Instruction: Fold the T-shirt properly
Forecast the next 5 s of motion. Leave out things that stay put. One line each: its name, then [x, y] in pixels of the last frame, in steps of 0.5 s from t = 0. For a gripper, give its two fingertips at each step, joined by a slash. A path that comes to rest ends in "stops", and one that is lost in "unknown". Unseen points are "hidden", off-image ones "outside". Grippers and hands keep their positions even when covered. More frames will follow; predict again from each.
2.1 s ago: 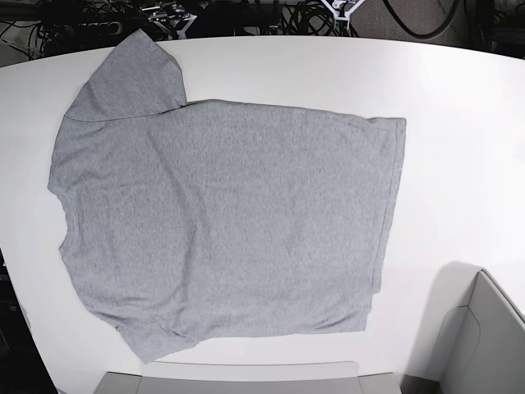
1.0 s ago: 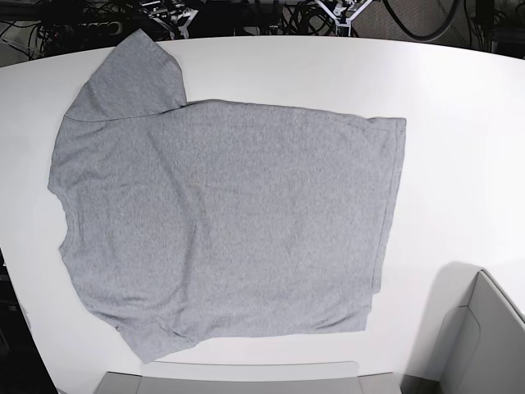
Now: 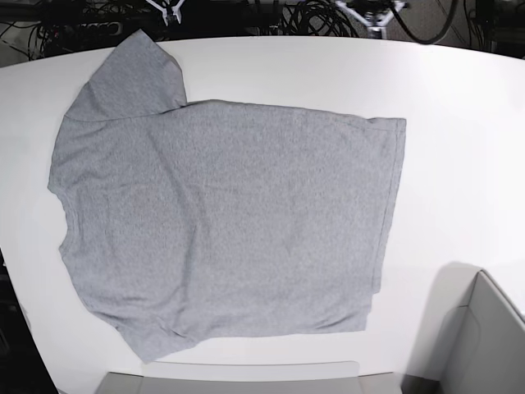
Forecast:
robot's left gripper: [367, 15]/[367, 15] outside [426, 4]/[424, 3] [507, 102]/[505, 102] outside [457, 344]/[447, 345] [397, 389]/[388, 389] outside outside outside outside
robot's right gripper: outside outside outside [126, 15]/[125, 16] [79, 150]/[78, 150] [73, 269]/[73, 269] [96, 270]/[95, 270] [98, 270]/[97, 270] [95, 264]/[95, 264] [95, 264]/[94, 264] [88, 278]/[87, 278]

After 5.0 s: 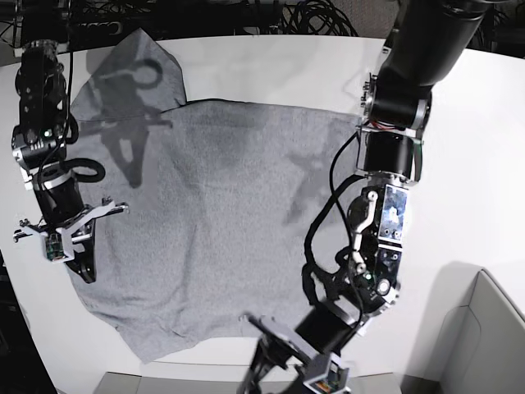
robot's left gripper: outside outside [305, 367]/[290, 362] [187, 337]/[172, 332] [219, 300]/[207, 301] [217, 308]/[204, 309] [214, 314]/[210, 315] [218, 322]/[217, 322] [224, 322]/[223, 322] [240, 329]/[239, 329] [249, 332]/[249, 332]
robot's right gripper: [88, 278]/[87, 278] [105, 241]/[94, 243] [49, 239]/[40, 235] [137, 279]/[125, 279] [221, 285]/[209, 290] [218, 290]/[206, 295] [218, 302]/[206, 307] [225, 313]/[212, 317] [225, 308]/[212, 312] [218, 314]/[205, 317] [216, 314]/[203, 317]

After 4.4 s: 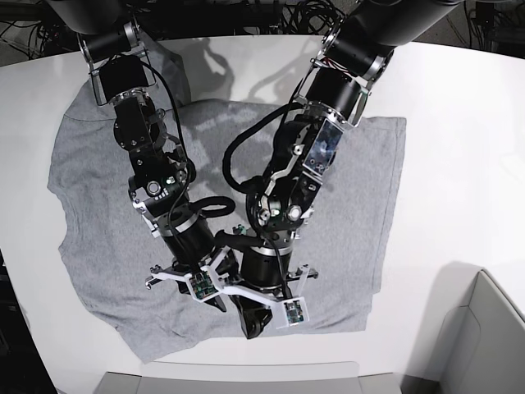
robot's left gripper: [237, 330]/[236, 330] [243, 330]/[243, 330] [286, 334]/[285, 334] [317, 334]/[316, 334] [322, 327]/[322, 327] [358, 300]/[357, 301] [396, 259]/[395, 259] [404, 238]/[402, 238] [399, 232]/[393, 234] [389, 228]/[389, 228] [387, 217]/[375, 219]
robot's right gripper: [225, 308]/[212, 313] [216, 316]/[203, 319] [212, 309]/[199, 312] [165, 318]/[152, 319] [156, 321]/[143, 321] [148, 296]/[136, 297] [104, 233]/[94, 233] [51, 153]/[45, 149] [35, 147]/[30, 142] [34, 151]/[32, 150] [53, 105]/[50, 97]

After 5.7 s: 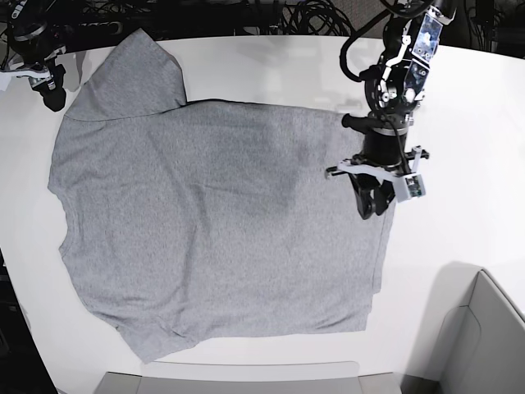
grey T-shirt: [217, 210] [217, 210] [217, 210] [217, 210] [217, 210] [217, 210] [216, 210] [217, 210] [219, 209] [222, 217] [226, 227]
robot's left gripper: [364, 212]/[352, 214] [353, 208]/[340, 210] [353, 208]/[340, 209] [374, 184]/[360, 189] [398, 140]/[392, 150] [396, 134]/[390, 145] [381, 136]/[380, 137] [402, 126]/[402, 127] [422, 126]/[422, 127] [428, 165]/[427, 166] [416, 195]/[415, 196]
robot's right gripper: [54, 110]/[51, 102] [76, 94]/[74, 86] [103, 97]/[100, 89] [111, 98]/[106, 92] [106, 95]/[100, 89] [108, 95]/[102, 89] [98, 103]/[97, 103] [64, 100]/[63, 100] [56, 114]/[55, 114] [73, 161]/[72, 161] [90, 196]/[89, 196]

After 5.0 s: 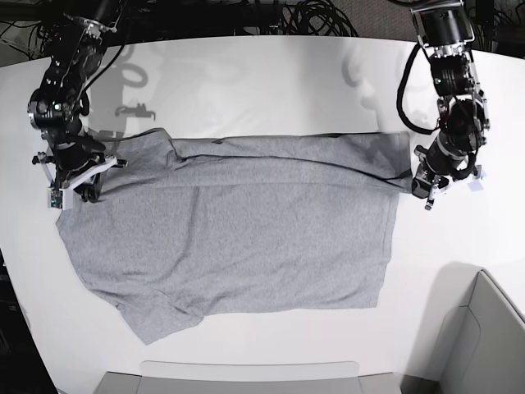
grey T-shirt: [226, 227] [226, 234] [226, 234] [226, 234] [226, 234] [226, 234] [226, 234] [226, 234] [222, 218] [234, 196] [250, 172]
robot's left gripper: [416, 195]/[415, 196] [420, 211]/[419, 212] [413, 216]/[413, 217] [416, 211]/[412, 219] [419, 197]/[414, 204] [407, 167]/[402, 174] [396, 160]/[391, 167] [389, 160]/[388, 161] [407, 148]/[406, 149] [426, 110]/[426, 111] [439, 86]/[438, 87]
robot's right gripper: [90, 196]/[89, 196] [79, 216]/[79, 216] [90, 227]/[89, 227] [90, 237]/[74, 234] [62, 162]/[48, 157] [46, 164]/[33, 158] [48, 165]/[35, 159] [62, 165]/[58, 164] [45, 148]/[43, 147] [68, 117]/[65, 117] [72, 98]/[70, 97]

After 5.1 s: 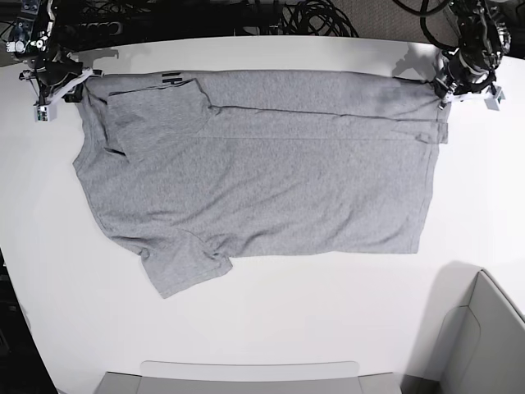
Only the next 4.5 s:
grey T-shirt: [253, 167] [253, 167] [253, 167] [259, 166] [268, 159] [270, 154] stops
robot's left gripper: [440, 88]/[439, 89] [444, 101]/[441, 104] [450, 155]/[446, 159] [448, 166]/[445, 169] [451, 186]/[447, 190] [436, 185]/[432, 188] [406, 188]/[402, 190] [409, 193]/[404, 196] [419, 220]/[414, 225] [413, 236]/[405, 241]
robot's right gripper: [74, 100]/[71, 99] [80, 116]/[68, 116] [82, 218]/[70, 218] [119, 210]/[109, 209] [150, 140]/[138, 141] [104, 222]/[92, 218] [131, 222]/[117, 218] [151, 221]/[138, 217] stops

